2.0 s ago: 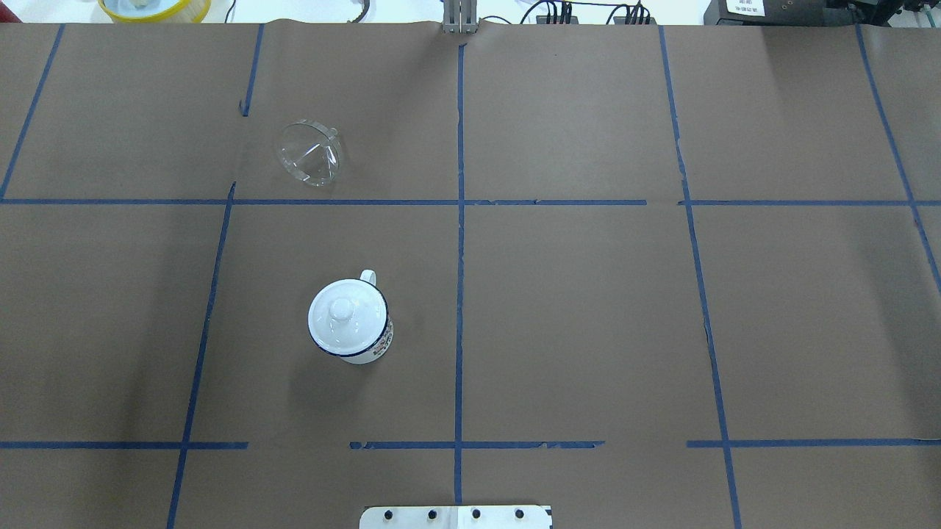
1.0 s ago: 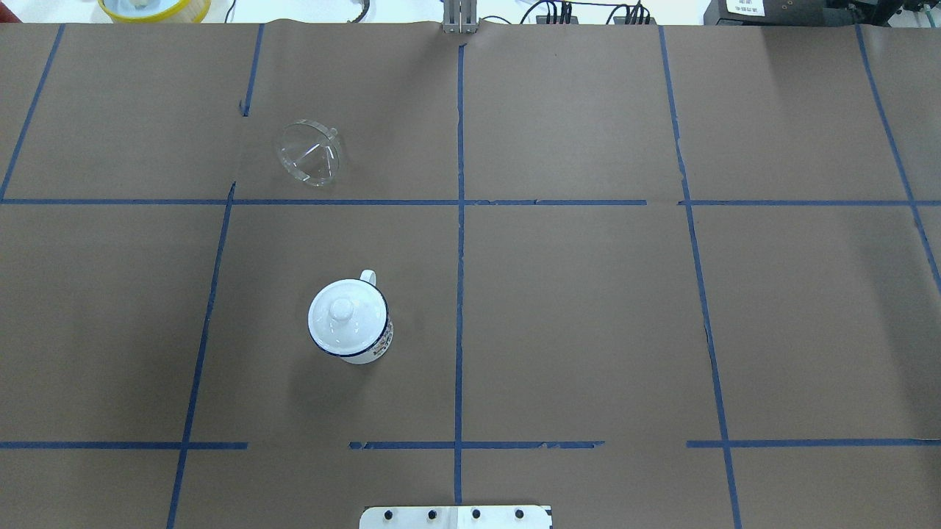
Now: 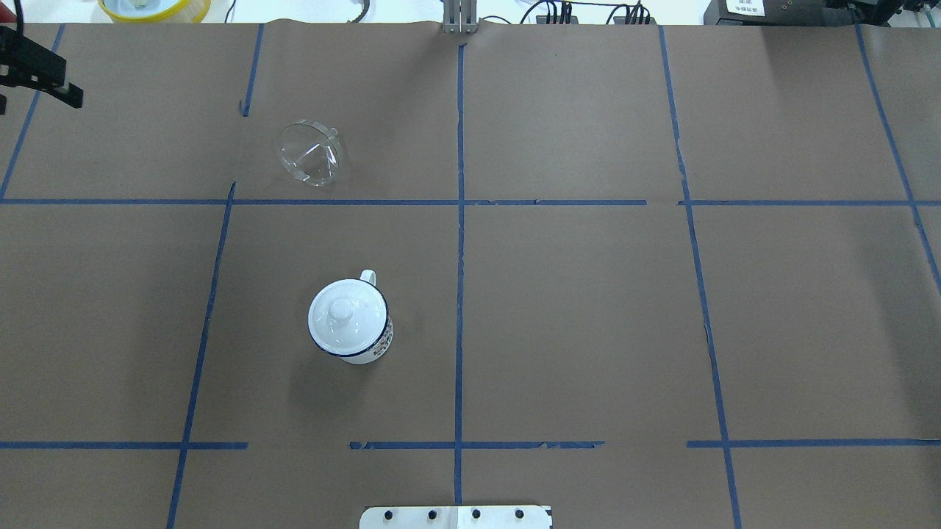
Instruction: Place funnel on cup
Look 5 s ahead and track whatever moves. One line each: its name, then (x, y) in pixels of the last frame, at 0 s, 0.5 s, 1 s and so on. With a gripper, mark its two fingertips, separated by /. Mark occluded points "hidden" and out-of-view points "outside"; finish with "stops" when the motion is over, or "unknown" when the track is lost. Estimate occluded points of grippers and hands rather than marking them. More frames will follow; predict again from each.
white round lid: (347, 316) (347, 316) (347, 316) (347, 316) (347, 316) (347, 316) (347, 316) (347, 316) (344, 311) (309, 281) (275, 269)
robot's left gripper: (13, 108)/(83, 103) (185, 181)/(253, 172) (269, 245)/(336, 239) (290, 265)/(355, 263) (308, 302)/(372, 299) (316, 307)/(366, 305) (326, 308)/(362, 306) (327, 308)/(362, 306) (332, 307)/(356, 306) (302, 279)/(328, 277) (247, 261)/(272, 261)

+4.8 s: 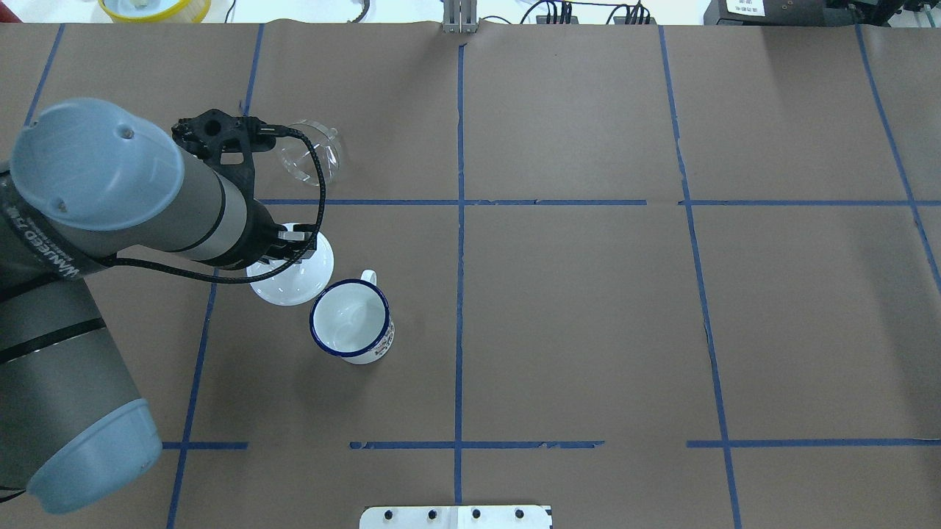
white round lid: (290, 264) (256, 275) (250, 282) (258, 288) stops
clear glass funnel: (312, 153) (312, 153) (312, 153) (312, 153) (312, 153) (312, 153) (312, 153) (312, 153) (308, 163) (310, 145) (288, 149)
robot's left gripper: (271, 256)/(297, 256) (234, 269)/(257, 269) (233, 275)/(255, 276) (224, 278)/(260, 279) (220, 252)/(274, 249) (265, 202)/(315, 173) (314, 175)/(343, 129) (322, 176)/(345, 131) (325, 162)/(337, 142) (328, 120)/(331, 116) (318, 98)/(321, 93)

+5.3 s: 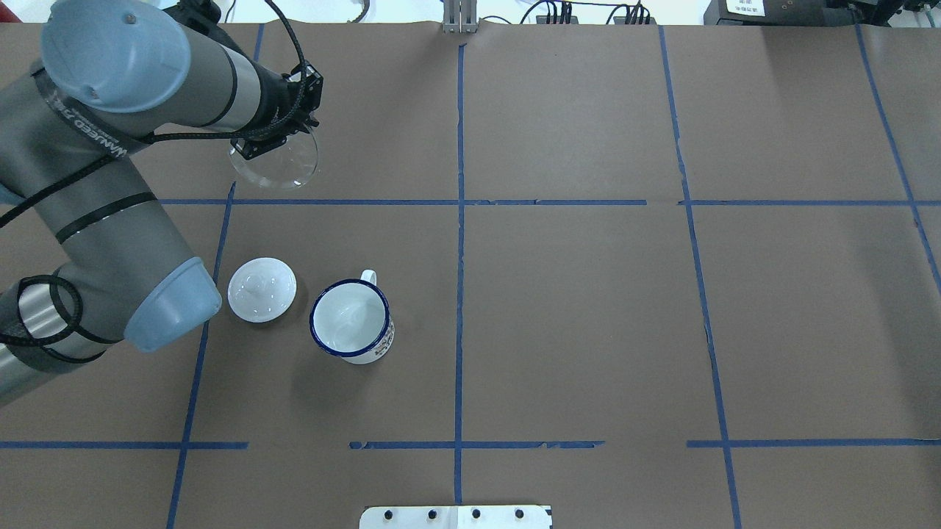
clear glass funnel: (273, 151) (277, 245) (326, 342) (328, 343) (330, 344) (327, 325) (345, 315) stops
robot's left gripper: (307, 126)/(311, 123) (320, 224)/(324, 221) (368, 325)/(372, 323) (374, 338)/(379, 337) (374, 335)/(379, 334) (370, 318)/(375, 316) (346, 314)/(392, 301) (325, 290)/(389, 274) (266, 213)/(331, 211) (151, 124)/(215, 137) outside/(40, 111)

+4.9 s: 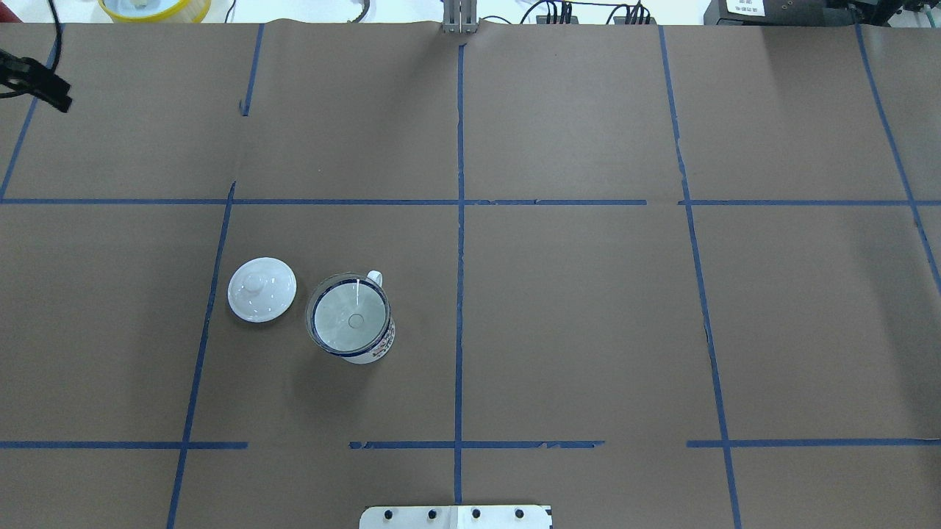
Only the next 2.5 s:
robot's left gripper: (6, 86)/(71, 108) outside outside stops

